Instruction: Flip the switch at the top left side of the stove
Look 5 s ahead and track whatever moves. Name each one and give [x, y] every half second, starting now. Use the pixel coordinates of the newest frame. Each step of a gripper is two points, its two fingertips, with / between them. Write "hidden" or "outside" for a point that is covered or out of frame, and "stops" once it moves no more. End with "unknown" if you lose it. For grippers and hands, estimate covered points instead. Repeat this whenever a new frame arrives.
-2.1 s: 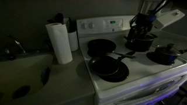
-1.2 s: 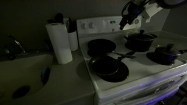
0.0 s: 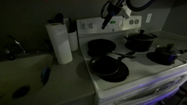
gripper: [106, 22]/[103, 28] [92, 20]/[92, 26] [89, 21]/[90, 23] [83, 18]/[83, 18] [83, 17]/[83, 17] [82, 18]/[82, 18] [82, 22]/[82, 22] stops

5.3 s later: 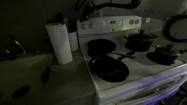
gripper: [81, 21]/[81, 21] [81, 21]/[81, 22] [81, 22]/[81, 22] [81, 22]/[81, 22] [79, 31]/[79, 31] [81, 40]/[81, 40] [84, 39]/[84, 39] [85, 32]/[85, 32] [88, 28]/[88, 28] [88, 26]/[89, 28] [88, 23]/[89, 27]

